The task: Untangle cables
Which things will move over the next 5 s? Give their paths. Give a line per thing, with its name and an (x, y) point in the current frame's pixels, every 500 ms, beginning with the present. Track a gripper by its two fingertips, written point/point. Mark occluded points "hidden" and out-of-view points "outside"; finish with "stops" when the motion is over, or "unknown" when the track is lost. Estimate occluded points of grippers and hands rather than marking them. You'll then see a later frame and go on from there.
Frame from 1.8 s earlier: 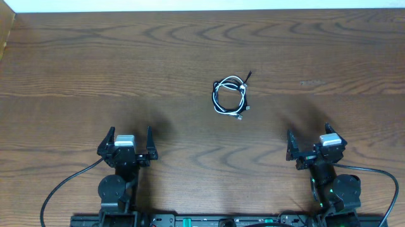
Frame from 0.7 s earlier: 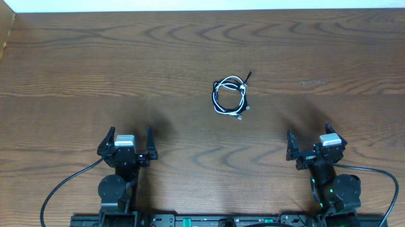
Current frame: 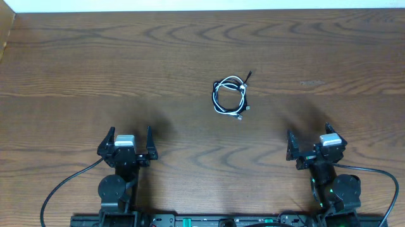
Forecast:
robot's left gripper: (115, 129)/(148, 128) (114, 128)/(148, 129) (119, 121)/(154, 126) (136, 86)/(169, 98) (170, 70)/(199, 82) (180, 64)/(207, 73) (200, 71)/(217, 73) (210, 75)/(220, 75) (207, 81)/(215, 81) (210, 81)/(218, 82) (211, 83)/(219, 83)
robot's right gripper: (289, 131)/(323, 125) (290, 128)/(325, 123) (296, 123)/(333, 117) (305, 115)/(345, 108) (293, 84)/(331, 79) (273, 74)/(306, 68) (269, 82)/(300, 77) stops

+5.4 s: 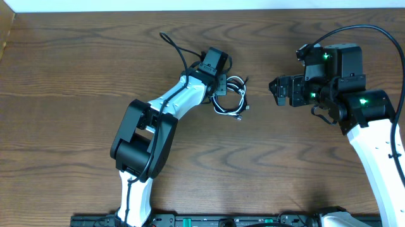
white cable: (230, 96) (233, 101) (237, 108) (241, 93) (233, 87) (229, 83) (227, 86) (223, 93) (232, 90) (233, 90) (237, 93)
black cable: (230, 97) (233, 102) (237, 108) (239, 93) (231, 87) (229, 83) (226, 86) (223, 94) (231, 90) (232, 91) (236, 92)
robot's left gripper: (212, 86)/(217, 86) (218, 90)/(219, 89) (226, 90)/(227, 90) (241, 80)/(242, 80) (230, 72)/(231, 72) (220, 61)/(221, 61) (220, 61)/(221, 60) (191, 73)/(198, 68) (196, 78)/(210, 75) (209, 91)/(223, 87) (221, 90)/(222, 90)
robot's right gripper: (270, 86)/(302, 81) (270, 87)/(302, 83) (270, 84)/(302, 79) (264, 83)/(289, 83) (241, 84)/(254, 85) (220, 81)/(230, 76) (213, 89)/(224, 85) (227, 93)/(227, 93) (234, 90)/(234, 90) (235, 90)/(235, 90) (246, 96)/(246, 96)

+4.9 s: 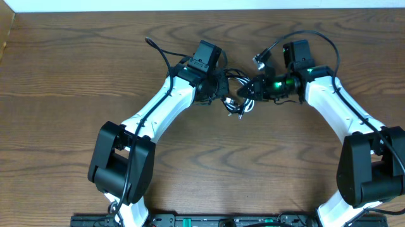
white cable: (237, 93) (240, 91) (235, 97) (236, 100) (239, 103) (239, 103) (239, 103) (241, 103) (243, 102) (244, 99) (212, 87)
black cable: (235, 93) (240, 91) (235, 100) (233, 103) (233, 104) (233, 104) (233, 104) (235, 104) (237, 104) (237, 98) (209, 87)
robot's left gripper: (220, 90)/(221, 90) (227, 83)/(228, 82) (197, 69)/(198, 69) (184, 81)/(202, 79) (192, 62)/(213, 66) (218, 79)/(230, 85) (224, 81)/(234, 86) (228, 92)/(235, 96) (229, 93)/(235, 96) (227, 86)/(228, 87) (215, 77)/(216, 77)
robot's right gripper: (241, 94)/(241, 94) (254, 90)/(254, 90) (245, 100)/(246, 100) (241, 101)/(241, 101) (243, 100)/(243, 100) (243, 100)/(243, 100) (243, 100)/(243, 100) (243, 101)/(243, 101) (243, 101)/(243, 101) (244, 98)/(245, 98) (251, 92)/(263, 94)

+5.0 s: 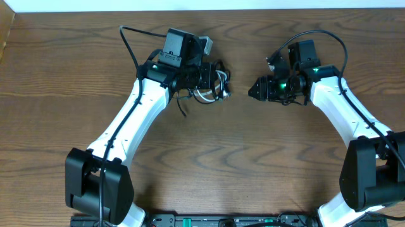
white cable: (212, 87) (220, 90) (229, 91) (237, 91) (240, 92) (240, 93) (240, 94) (241, 95) (245, 86) (257, 94) (269, 110)
black cable: (208, 86) (217, 90) (227, 93) (234, 91) (236, 91) (236, 92) (236, 93) (237, 96) (242, 89) (256, 99) (265, 115)
robot's left gripper: (214, 76)/(215, 76) (222, 81)/(223, 80) (227, 82)/(228, 82) (191, 71)/(192, 70) (215, 71)/(238, 68) (216, 79)/(233, 79) (208, 77)/(223, 76) (208, 88)/(222, 87) (222, 88)/(235, 88) (248, 92)/(258, 94) (243, 88)/(250, 89)
robot's right gripper: (250, 93)/(262, 94) (237, 82)/(249, 79) (239, 89)/(239, 89) (247, 90)/(247, 90) (248, 91)/(248, 91) (247, 92)/(247, 92) (247, 93)/(247, 93) (239, 88)/(239, 88) (243, 82)/(242, 82) (253, 78)/(254, 78) (271, 94)/(290, 102)

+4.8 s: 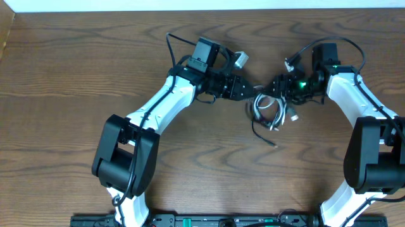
white cable: (270, 110) (269, 112) (269, 112) (269, 112) (268, 113) (267, 108) (264, 107) (260, 113) (259, 114) (242, 101) (236, 89)
black cable: (266, 115) (263, 117) (262, 117) (262, 117) (262, 118) (258, 117) (254, 118) (256, 120) (256, 121) (235, 112) (215, 103)
robot's left gripper: (249, 92)/(256, 93) (239, 88)/(247, 88) (203, 84)/(212, 81) (202, 86)/(210, 83) (201, 87)/(210, 84) (201, 87)/(210, 84) (199, 88)/(212, 84) (197, 87)/(212, 83) (187, 87)/(202, 81) stops
robot's right gripper: (264, 92)/(277, 97) (272, 96)/(291, 101) (268, 102)/(285, 94) (267, 106)/(271, 104) (267, 104)/(267, 104) (264, 82)/(264, 82) (298, 75)/(298, 75) (257, 93)/(271, 95) (233, 104)/(237, 105) (232, 54)/(232, 54) (261, 75)/(261, 75)

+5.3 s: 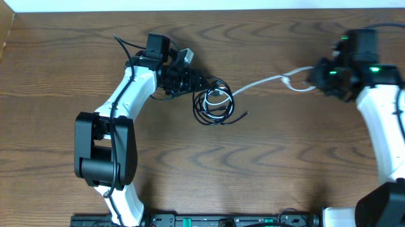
white cable: (253, 90) (278, 98) (266, 93) (262, 92) (258, 91) (256, 91) (254, 93) (247, 92) (243, 84) (237, 62) (231, 44)
black cable: (215, 103) (239, 102) (239, 102) (240, 102) (241, 103) (243, 104) (242, 107) (232, 115) (229, 111) (223, 106) (217, 104)
robot's left gripper: (193, 89)/(208, 86) (210, 94)/(226, 95) (231, 98)/(249, 98) (231, 97)/(246, 94) (232, 104)/(245, 101) (234, 101)/(246, 99) (239, 94)/(240, 94) (245, 81)/(246, 81) (241, 54)/(242, 54) (221, 8)/(222, 8) outside
robot's right gripper: (310, 78)/(310, 78) (335, 88)/(335, 88) (322, 87)/(338, 97) (322, 89)/(337, 99) (319, 91)/(335, 99) (319, 92)/(335, 100) (320, 88)/(337, 97) (317, 96)/(334, 105) (296, 89)/(309, 95) (268, 79)/(285, 80) (242, 80)/(260, 72)

